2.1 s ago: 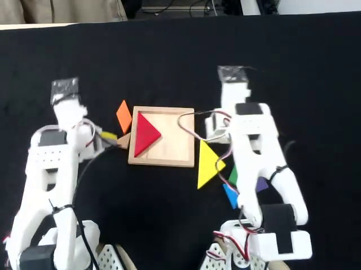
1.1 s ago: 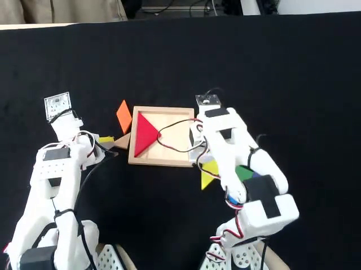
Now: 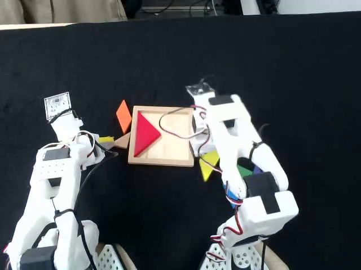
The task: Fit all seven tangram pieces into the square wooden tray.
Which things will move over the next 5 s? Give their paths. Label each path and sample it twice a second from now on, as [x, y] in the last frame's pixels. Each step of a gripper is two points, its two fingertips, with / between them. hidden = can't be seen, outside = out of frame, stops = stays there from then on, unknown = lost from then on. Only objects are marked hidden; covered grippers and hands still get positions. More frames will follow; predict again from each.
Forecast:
square wooden tray: [162, 137] [162, 137] [162, 137] [162, 137] [162, 137] [162, 137] [162, 137] [162, 138] [169, 136] [174, 134] [174, 134]
large red triangle: [145, 134] [145, 134] [145, 134] [145, 134] [145, 134] [145, 134] [145, 134] [144, 134] [152, 134] [157, 133] [157, 133]
large yellow triangle: [208, 157] [177, 124] [167, 137] [162, 146] [164, 148] [164, 147] [163, 148] [160, 150] [168, 149] [173, 148] [173, 148]
right gripper: [200, 150]/[214, 146] [182, 129]/[187, 119] [172, 143]/[177, 132] [165, 153]/[171, 140] [164, 155]/[171, 140] [174, 147]/[180, 136] [178, 141]/[184, 134] [177, 141]/[183, 134] [191, 138]/[197, 132] [192, 132]/[199, 126] [185, 125]/[193, 120]

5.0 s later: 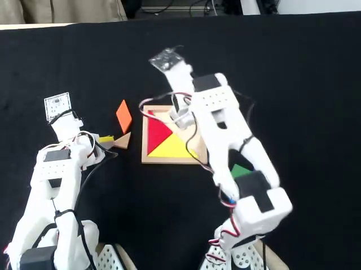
orange parallelogram: [124, 117] [124, 117] [124, 117] [125, 113] [131, 116] [134, 117] [134, 117] [134, 118] [134, 117] [133, 118] [131, 121]
left gripper: [114, 139]/[113, 145] [136, 111]/[133, 120] [125, 107]/[107, 127] [120, 107]/[107, 121] [131, 100]/[114, 118] [137, 96]/[117, 117] [137, 97]/[117, 117] [137, 99]/[117, 118] [135, 101]/[118, 118] [131, 103]/[115, 119] [127, 104]/[108, 121]
right gripper: [185, 125]/[193, 120] [206, 133]/[214, 130] [212, 133]/[220, 130] stops

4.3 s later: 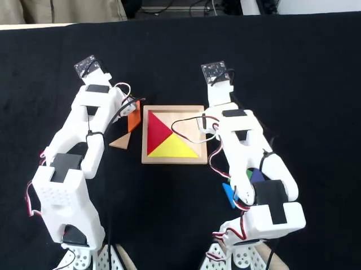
orange parallelogram: [134, 116] [132, 120] [129, 123] [127, 126] [124, 125] [121, 127] [125, 127] [127, 132] stops
left gripper: [133, 102]/[118, 118] [129, 104]/[111, 120] [124, 105]/[104, 122] [123, 107]/[101, 125] [133, 113]/[112, 129] [134, 113]/[113, 129] [136, 113]/[117, 129] [135, 114]/[117, 130] [113, 119]/[96, 137] [64, 151]/[53, 170] [52, 176]/[45, 191]
right gripper: [212, 133]/[220, 130] [212, 133]/[220, 130] [212, 133]/[220, 130] [212, 133]/[220, 130] [212, 133]/[220, 130] [212, 133]/[220, 130] [212, 133]/[220, 130] [212, 133]/[221, 130] [212, 131]/[221, 128] [174, 132]/[187, 127] [127, 135]/[143, 129]

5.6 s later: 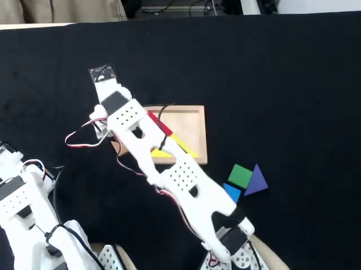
orange parallelogram: hidden hidden hidden [144, 104] [188, 124] [200, 139] [194, 142] stops
right gripper: [117, 132]/[133, 127] [124, 122]/[139, 117] [130, 112]/[145, 107] [137, 102]/[151, 97] [181, 120]/[195, 118] [193, 134]/[207, 133] [187, 137]/[201, 136] [187, 138]/[202, 136] [186, 139]/[202, 137] [184, 137]/[200, 135] [184, 133]/[198, 130]

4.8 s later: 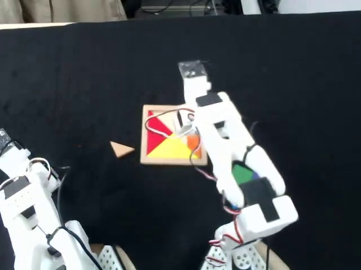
small tan triangle: [122, 148] [122, 148] [122, 148] [122, 148] [122, 148] [122, 148] hidden hidden [122, 148] [123, 151] [128, 161]
left gripper: [58, 179]/[51, 194] [58, 179]/[51, 193] [59, 179]/[52, 193] [86, 164]/[77, 181] [113, 150]/[101, 170] [129, 141]/[117, 163] [125, 139]/[117, 162] [124, 137]/[118, 161] [126, 131]/[117, 158] [123, 132]/[116, 157] [121, 144]/[117, 157]
right gripper: [184, 132]/[199, 130] [183, 133]/[197, 129] [183, 134]/[194, 129] [202, 135]/[213, 132] [221, 136]/[232, 134] [232, 136]/[244, 136] stops

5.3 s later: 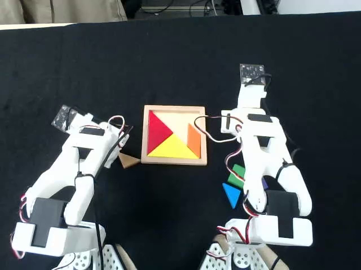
small tan triangle: [128, 160] [128, 160] [128, 160] hidden hidden hidden [113, 141] stops
left gripper: [120, 146]/[116, 156] [128, 116]/[122, 138] [133, 151]/[115, 172] [127, 151]/[114, 166] [119, 144]/[109, 156] [108, 125]/[97, 138] [101, 114]/[90, 129] [114, 132]/[101, 151] [120, 137]/[104, 154] [115, 133]/[99, 149] [118, 136]/[101, 150]

